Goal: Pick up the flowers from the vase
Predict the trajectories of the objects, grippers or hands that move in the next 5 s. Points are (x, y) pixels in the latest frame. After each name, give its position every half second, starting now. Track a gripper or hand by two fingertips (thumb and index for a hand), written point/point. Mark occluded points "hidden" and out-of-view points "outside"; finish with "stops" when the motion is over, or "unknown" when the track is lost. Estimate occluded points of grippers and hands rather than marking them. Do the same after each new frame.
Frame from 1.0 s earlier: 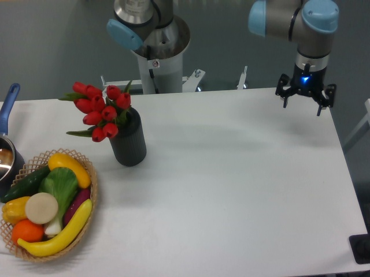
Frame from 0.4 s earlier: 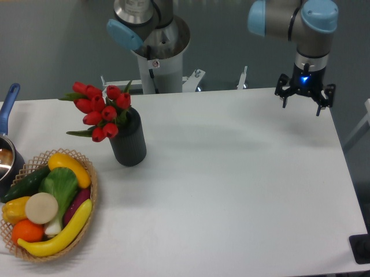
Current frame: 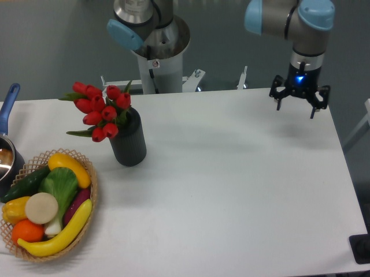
gripper: (311, 116)/(280, 109) (287, 123)/(255, 115) (265, 131)/(232, 120) (227, 125)/(195, 111) (201, 119)/(171, 104) (167, 117)/(139, 100) (147, 112)/(121, 93) (138, 116)/(113, 96) (132, 119)/(109, 97) (127, 124)/(110, 106) (118, 118)/(116, 116)

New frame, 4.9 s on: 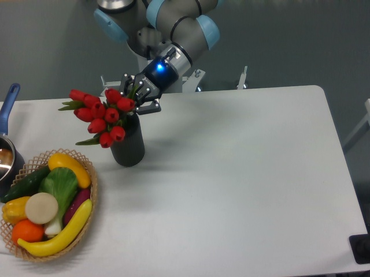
red tulip bouquet: (106, 118) (105, 111) (104, 101) (106, 88) (114, 71) (129, 57) (158, 59) (201, 88) (238, 113) (263, 124) (268, 130)
dark ribbed cylindrical vase: (126, 137) (126, 137) (125, 136) (124, 136) (124, 136) (124, 136) (124, 136) (124, 136) (125, 136) (141, 203) (142, 212)
human hand: outside outside outside outside outside outside outside (109, 168)/(91, 154) (134, 136)/(104, 116) (151, 213)/(127, 179) outside
gripper: (118, 119)/(115, 115) (116, 112)/(113, 110) (117, 105)/(114, 102) (118, 91)/(115, 88) (123, 77)/(120, 74) (135, 64)/(131, 61) (163, 60)/(158, 56) (207, 90)/(202, 87) (245, 106)/(240, 105) (265, 108)/(261, 108) (275, 113)/(271, 113)

